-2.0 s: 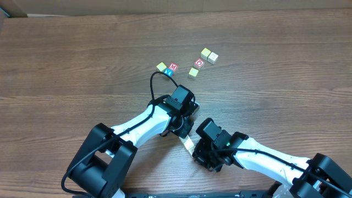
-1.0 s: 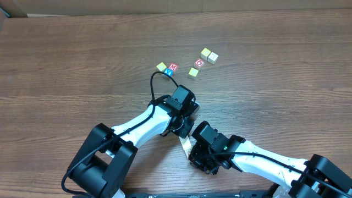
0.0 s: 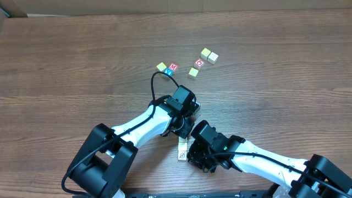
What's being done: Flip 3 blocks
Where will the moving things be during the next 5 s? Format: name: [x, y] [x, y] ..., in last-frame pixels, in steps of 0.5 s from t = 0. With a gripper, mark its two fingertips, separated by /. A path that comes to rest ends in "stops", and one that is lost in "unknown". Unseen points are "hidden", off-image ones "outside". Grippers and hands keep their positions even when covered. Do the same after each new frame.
robot's left gripper: [185, 129]/[185, 129] [184, 129]/[184, 129] [176, 123]/[176, 123] [151, 112]/[152, 112] [131, 98]/[137, 98] [97, 141]/[109, 141] [73, 154]/[111, 153] [74, 164]/[111, 164] stops
robot's right gripper: [189, 161]/[189, 161] [193, 163]/[193, 163] [194, 162]/[194, 162] [215, 146]/[215, 146] [233, 112]/[242, 116] [245, 108]/[262, 112] [242, 121]/[262, 122] [240, 117]/[276, 119] [240, 117]/[276, 119] [240, 116]/[276, 119] [247, 91]/[280, 93]

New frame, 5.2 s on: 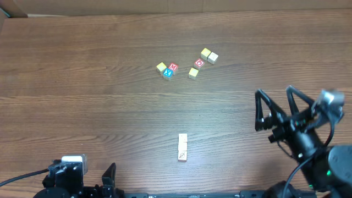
robot's left gripper: [74, 164]/[111, 164] [74, 164]/[112, 164] [74, 164]/[112, 164] [74, 164]/[112, 164] [74, 164]/[112, 164] [74, 164]/[112, 164] [69, 141]/[108, 140] [84, 112]/[119, 113] [98, 109]/[129, 111] [103, 116]/[131, 116] [103, 116]/[131, 116]
robot's right gripper: [258, 93]/[286, 90] [253, 111]/[277, 106] [252, 112]/[276, 111] [249, 114]/[277, 110] stops

